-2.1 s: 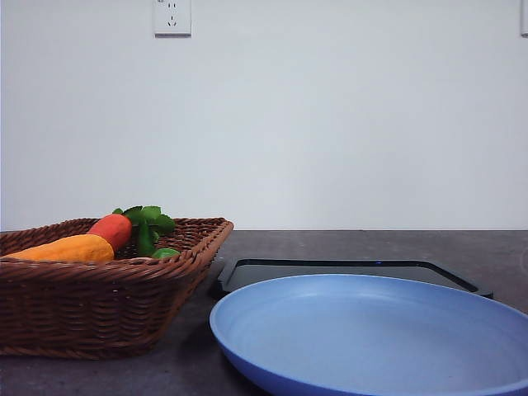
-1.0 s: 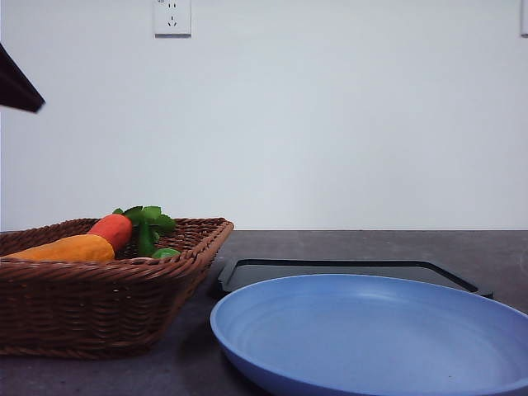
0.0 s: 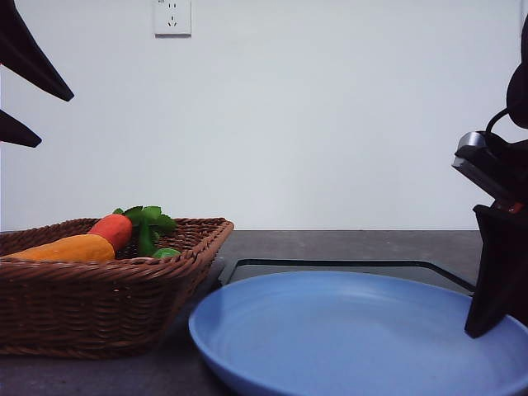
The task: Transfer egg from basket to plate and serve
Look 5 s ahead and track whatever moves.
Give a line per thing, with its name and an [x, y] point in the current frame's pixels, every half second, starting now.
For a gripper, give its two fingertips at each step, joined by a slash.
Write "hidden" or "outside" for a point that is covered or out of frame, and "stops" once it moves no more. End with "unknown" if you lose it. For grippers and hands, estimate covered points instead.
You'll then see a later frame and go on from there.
blue plate: [363, 339] [403, 279] [427, 233] [446, 199] [448, 208] [443, 223] [424, 244] [417, 250] [410, 256] [379, 265] [353, 267]
brown egg: [142, 277] [142, 277] hidden hidden hidden [199, 143] [326, 135] [357, 208] [363, 216] [376, 244] [404, 256]
left gripper: [72, 97]/[40, 143] [99, 87]/[57, 156] [136, 192]/[90, 225] [166, 260]/[116, 265] [171, 209]/[119, 211] [226, 134]/[174, 149] [358, 126]/[302, 150] [390, 157]/[327, 170] [389, 59]/[326, 93] outside outside
right gripper: [470, 334]/[493, 350] [516, 263]/[526, 280] outside outside outside outside outside outside outside [470, 263]/[485, 273] [428, 262]/[439, 268]

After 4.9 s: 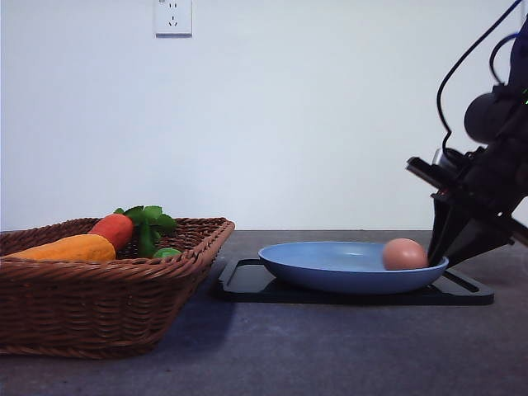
right gripper: [429, 264]/[440, 270] [418, 248]/[436, 259] [442, 179]/[450, 184] [457, 87]/[464, 91] [445, 57]/[451, 63] [436, 82]/[441, 89] [431, 97]/[435, 105] stops

